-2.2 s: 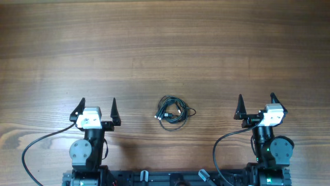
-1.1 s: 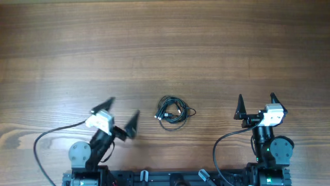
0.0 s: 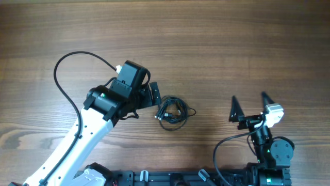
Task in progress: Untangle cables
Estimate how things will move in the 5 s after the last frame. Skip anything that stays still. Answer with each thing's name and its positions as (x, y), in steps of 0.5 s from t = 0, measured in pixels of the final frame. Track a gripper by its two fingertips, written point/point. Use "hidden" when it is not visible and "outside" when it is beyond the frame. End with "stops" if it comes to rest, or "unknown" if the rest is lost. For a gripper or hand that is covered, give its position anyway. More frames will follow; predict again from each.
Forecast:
thick black cable: (172, 112) (172, 112) (172, 112) (171, 111) (166, 99) (162, 88) (158, 97) (181, 102) (183, 106) (159, 105) (150, 98)
long thin black cable: (174, 110) (174, 110) (174, 110) (173, 109) (167, 96) (161, 80) (160, 75) (188, 77) (182, 88) (149, 97) (150, 97)
thin black cable with silver plug: (171, 110) (171, 110) (171, 110) (170, 109) (164, 95) (160, 82) (154, 85) (185, 84) (182, 91) (146, 97) (145, 84)
robot's left gripper: (131, 100)/(157, 94) (123, 106)/(147, 94) (125, 102)/(148, 89) (113, 102)/(133, 85) (123, 102)/(144, 87) (139, 104)/(161, 94) (124, 100)/(145, 86) (139, 92)/(139, 92) (137, 94)/(157, 83) (145, 93)/(145, 93) (141, 71)/(141, 71)
robot's right gripper: (233, 97)/(259, 93) (226, 105)/(245, 102) (192, 109)/(212, 107) (185, 111)/(198, 106) (170, 103)/(170, 103) (155, 67)/(156, 67) (152, 52)/(152, 52) (220, 49)/(220, 49) (154, 71)/(154, 71) (147, 71)/(147, 71) (189, 68)/(213, 70)

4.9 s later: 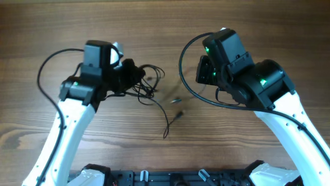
thick black cable: (154, 92) (141, 112) (142, 113) (147, 109) (151, 103) (152, 99) (148, 98) (146, 85) (138, 91) (134, 108) (152, 87)
long thin black cable: (154, 96) (143, 102) (146, 102) (153, 96) (161, 88) (163, 87) (160, 85) (153, 75) (140, 78) (135, 90) (157, 75)
thin black cable with silver plug: (147, 84) (141, 84) (143, 86) (150, 79) (159, 71) (163, 73) (159, 73) (155, 65) (138, 72) (131, 82) (154, 64)
robot's left gripper: (143, 73)/(144, 73) (141, 73)/(141, 72) (144, 75)/(144, 74) (142, 76)/(142, 76) (126, 87)/(135, 74) (148, 77)/(158, 73) (145, 70)/(145, 70) (146, 45)/(146, 45) (127, 55)/(127, 55) (108, 80)/(108, 79) (148, 64)/(148, 64)
robot's right gripper: (199, 67)/(211, 69) (159, 85)/(184, 81) (141, 86)/(161, 76) (149, 86)/(149, 86) (158, 58)/(159, 58) (164, 58)/(165, 58) (159, 66)/(160, 66) (194, 73)/(199, 74) (153, 83)/(178, 82) (146, 81)/(169, 83) (166, 73)/(192, 76)

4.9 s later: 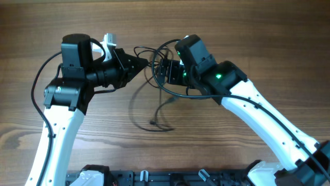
thick black cable: (151, 90) (157, 72) (147, 84) (151, 85) (147, 91) (156, 82) (161, 78) (158, 76) (159, 73) (158, 82) (149, 81)
long thin black cable: (157, 78) (155, 65) (139, 78) (144, 82) (135, 89) (147, 75) (152, 69) (149, 66) (150, 65) (153, 81) (140, 82)
thin black cable with silver plug: (156, 65) (150, 63) (130, 79) (137, 83) (124, 94) (141, 77) (147, 70) (145, 67) (145, 66) (148, 82) (136, 84)
robot's left gripper: (147, 63)/(147, 62) (121, 55)/(121, 55) (99, 70)/(99, 69) (110, 75)/(110, 74) (91, 88)/(91, 88) (126, 61)/(126, 61) (133, 55)/(133, 55) (132, 51)/(132, 51) (132, 51)/(132, 51) (127, 65)/(127, 65) (103, 72)/(103, 72)
robot's right gripper: (158, 70)/(184, 74) (188, 77)/(214, 83) (165, 80)/(189, 80) (182, 77)/(208, 81) (196, 73)/(222, 83) (156, 77)/(180, 79) (160, 68)/(184, 80) (151, 71)/(175, 81) (146, 76)/(170, 84) (186, 83)/(186, 83) (243, 66)/(244, 66)

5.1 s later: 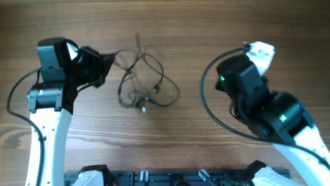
thick black cable: (147, 80) (158, 68) (156, 70) (158, 70) (162, 65) (164, 66) (158, 71) (148, 77) (147, 71) (159, 76) (168, 83)
long thin black cable: (137, 80) (148, 58) (150, 60) (159, 61) (175, 60) (188, 61) (186, 67) (169, 73) (160, 69) (158, 82) (150, 96)
thin black cable with silver plug: (133, 83) (143, 60) (146, 62) (155, 61) (163, 58) (166, 59) (154, 69) (133, 79) (125, 57) (133, 78) (129, 96)
robot's left gripper: (112, 58)/(112, 58) (124, 41)/(124, 41) (125, 45)/(125, 45) (126, 50)/(126, 50) (115, 48)/(115, 48) (111, 46)/(111, 46) (97, 74)/(97, 74) (72, 83)/(72, 83) (83, 44)/(83, 44) (121, 58)/(121, 58) (111, 76)/(127, 59)
robot's right gripper: (232, 65)/(236, 66) (152, 74)/(164, 72) (155, 83)/(156, 83) (214, 80)/(214, 80) (226, 67)/(232, 68) (255, 61)/(273, 71) (270, 66)/(294, 84) (240, 65)/(268, 77) (221, 61)/(247, 69) (213, 65)/(236, 72) (213, 66)/(235, 73)

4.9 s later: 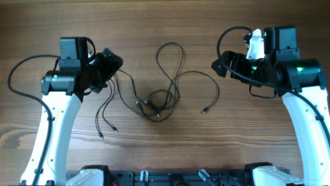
thick black cable: (168, 83) (168, 83) (169, 83) (174, 79) (179, 75) (176, 69) (164, 61) (151, 53) (153, 48) (175, 71) (170, 78)
robot's left gripper: (106, 78)/(120, 60) (150, 96)/(171, 91) (171, 96)/(180, 95) (174, 94)/(177, 94) (176, 96)/(176, 96) (185, 45)/(185, 45) (155, 21)/(155, 21) (126, 15)/(126, 15) (130, 22)/(130, 22) (87, 70)/(100, 57) (141, 68)/(149, 53)
robot's right gripper: (213, 66)/(236, 73) (211, 66)/(234, 74) (211, 66)/(234, 75) (211, 66)/(234, 75) (211, 66)/(234, 75) (212, 68)/(234, 77) (201, 70)/(221, 71) (159, 62)/(178, 56) (155, 58)/(155, 58) (188, 49)/(188, 48) (173, 66)/(173, 66)

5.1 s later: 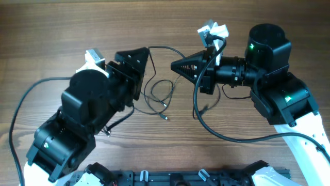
thick black cable: (168, 78) (169, 78) (169, 77) (169, 77) (163, 66) (155, 48) (146, 29) (121, 25) (91, 23) (62, 22) (54, 21)
robot's left gripper: (143, 69)/(147, 49) (170, 55)/(171, 41) (160, 51)/(160, 41) (159, 41)/(159, 41) (160, 44)/(162, 34) (162, 36)/(162, 36) outside outside (14, 14)/outside (48, 33)/(62, 17) (83, 58)/(98, 42)
robot's right gripper: (172, 66)/(173, 66) (170, 66)/(170, 66) (173, 62)/(173, 62) (174, 66)/(174, 66) (173, 65)/(173, 65) (173, 67)/(173, 67) (170, 76)/(190, 64) (167, 75)/(187, 67) (161, 74)/(181, 69) (155, 85)/(175, 78) (160, 83)/(182, 80)

